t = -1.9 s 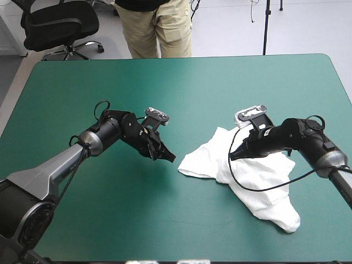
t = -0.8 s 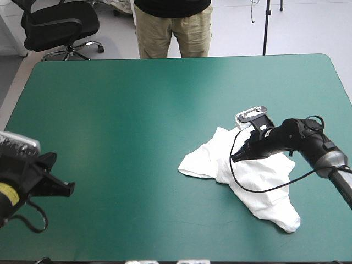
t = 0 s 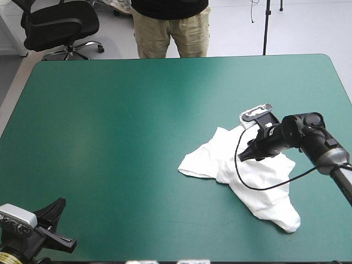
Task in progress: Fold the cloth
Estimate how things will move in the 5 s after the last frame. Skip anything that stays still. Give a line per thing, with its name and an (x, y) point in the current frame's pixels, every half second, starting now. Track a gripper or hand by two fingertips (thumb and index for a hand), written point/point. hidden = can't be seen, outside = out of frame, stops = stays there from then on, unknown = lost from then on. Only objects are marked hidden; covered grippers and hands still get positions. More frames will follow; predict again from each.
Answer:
white T-shirt: (247, 172) (247, 172) (246, 170) (190, 171) (158, 175) (149, 175) stops
left gripper: (63, 200)/(61, 200) (65, 197)/(63, 197) (65, 197)/(63, 197) (66, 196)/(63, 195) (66, 196)/(63, 195) (70, 198)/(77, 202) (88, 206)/(101, 212) (100, 213)/(114, 217) (104, 216)/(110, 218) stops
right gripper: (248, 144)/(258, 160) (237, 146)/(246, 160) (241, 149)/(243, 151) (186, 152)/(189, 154) (153, 155)/(156, 157) (150, 142)/(160, 151) (205, 127)/(218, 142) (253, 132)/(266, 150) (259, 137)/(272, 157) (234, 162)/(247, 180) (214, 184)/(226, 196)

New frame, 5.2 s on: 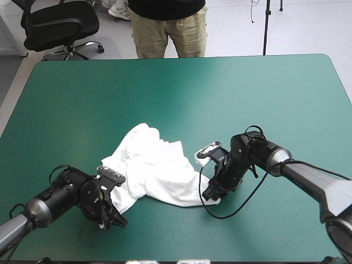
white T-shirt: (150, 173) (151, 172) (152, 136) (155, 108) (176, 130) (185, 146) (185, 153) stops
left gripper: (105, 216)/(108, 218) (107, 212)/(110, 214) (64, 115)/(67, 118) (28, 29)/(32, 33) (46, 24)/(50, 28) (103, 46)/(106, 49) (151, 70)/(158, 74) (136, 68)/(147, 73) (107, 66)/(117, 72) (102, 100)/(104, 113) (122, 111)/(122, 124)
right gripper: (211, 188)/(222, 197) (219, 189)/(222, 192) (238, 105)/(241, 108) (257, 32)/(260, 36) (274, 40)/(277, 44) (272, 64)/(275, 67) (260, 78)/(265, 87) (264, 63)/(270, 80) (272, 51)/(279, 72) (253, 125)/(265, 139) (253, 144)/(266, 160)

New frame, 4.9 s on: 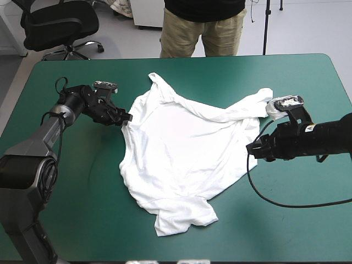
white T-shirt: (185, 153) (186, 153) (186, 153) (186, 153) (186, 152) (184, 143) (183, 101) (162, 125) (165, 144) (192, 141) (190, 140)
left gripper: (122, 111)/(122, 124) (127, 116)/(126, 124) (129, 121)/(128, 124) (129, 121)/(128, 124) (128, 118)/(127, 121) (119, 96)/(118, 99) (94, 33)/(95, 37) outside (54, 37)/(57, 41) (123, 59)/(122, 64) (147, 72)/(140, 81)
right gripper: (253, 145)/(266, 160) (259, 138)/(271, 157) (262, 138)/(269, 157) (249, 147)/(253, 160) (252, 153)/(254, 159) (247, 135)/(249, 138) (262, 73)/(264, 77) (310, 57)/(309, 63) (256, 97)/(257, 102) (245, 96)/(248, 103) (248, 78)/(254, 94)
human hand: outside outside (181, 8)/(175, 11) (192, 3)/(185, 4) outside outside outside (168, 17)/(161, 23) (179, 15)/(172, 15) outside (163, 18)/(156, 20)

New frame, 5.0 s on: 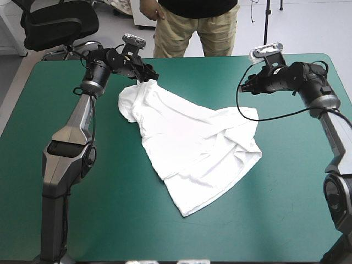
white T-shirt: (190, 140) (189, 139) (189, 138) (189, 138) (189, 138) (189, 137) (189, 137) (190, 132) (197, 106) (204, 80) (203, 72)
left gripper: (148, 73)/(141, 81) (138, 63)/(133, 77) (146, 102)/(137, 116) (168, 195)/(164, 207) (185, 209)/(179, 220) (187, 209)/(184, 213) (186, 207)/(184, 210) (182, 192)/(180, 195) (156, 117)/(156, 120) (130, 42)/(132, 45) (59, 0)/(62, 2)
right gripper: (249, 78)/(255, 94) (256, 83)/(265, 99) (271, 95)/(279, 107) (273, 99)/(279, 108) (273, 100)/(279, 108) (276, 99)/(283, 109) (260, 102)/(269, 119) (250, 111)/(252, 123) (256, 74)/(257, 83) (261, 37)/(262, 44) (289, 6)/(291, 10)
human hand: (163, 18)/(156, 20) (178, 3)/(174, 7) outside outside outside outside outside outside outside (167, 17)/(162, 17) outside

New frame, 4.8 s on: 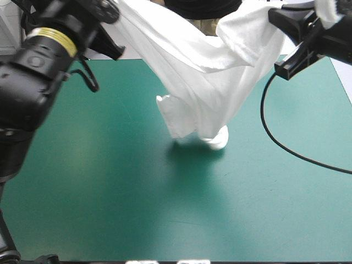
white T-shirt: (201, 60) (202, 92) (194, 122) (201, 133) (202, 144) (201, 149) stops
left gripper: (100, 0)/(103, 2) (21, 0)/(24, 2) (50, 6)/(54, 9) (120, 33)/(124, 36) (141, 60)/(148, 65) (139, 75)/(145, 84) (132, 82)/(133, 97) (127, 147)/(126, 163) (124, 175)/(124, 189) (123, 182)/(124, 189) (122, 184)/(124, 188)
right gripper: (269, 11)/(269, 17) (305, 3)/(308, 7) (281, 23)/(281, 30) (254, 52)/(255, 57) (244, 71)/(249, 80) (248, 79)/(256, 94) (259, 84)/(268, 102) (259, 137)/(265, 148) (260, 158)/(265, 167) (272, 180)/(281, 196) (273, 191)/(283, 211)

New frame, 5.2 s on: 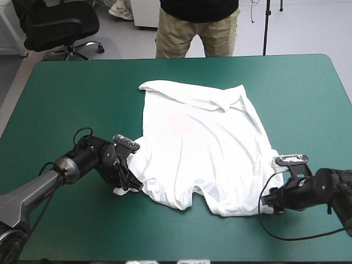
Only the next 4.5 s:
white T-shirt: (202, 150) (198, 144) (195, 138) (191, 131) (182, 133) (173, 135) (199, 154) (198, 136) (198, 140) (198, 140)
left gripper: (122, 184)/(124, 188) (116, 161)/(118, 164) (111, 137)/(112, 140) (105, 113)/(107, 117) (52, 66)/(53, 70) (2, 20)/(2, 24) (104, 66)/(107, 69) (124, 59)/(130, 62) (114, 78)/(126, 86) (116, 141)/(117, 155)
right gripper: (271, 192)/(279, 211) (273, 170)/(279, 184) (276, 148)/(280, 157) (279, 126)/(281, 131) (315, 83)/(316, 89) (350, 41)/(350, 48) (278, 54)/(279, 59) (254, 54)/(258, 61) (252, 64)/(261, 81) (260, 110)/(268, 128)

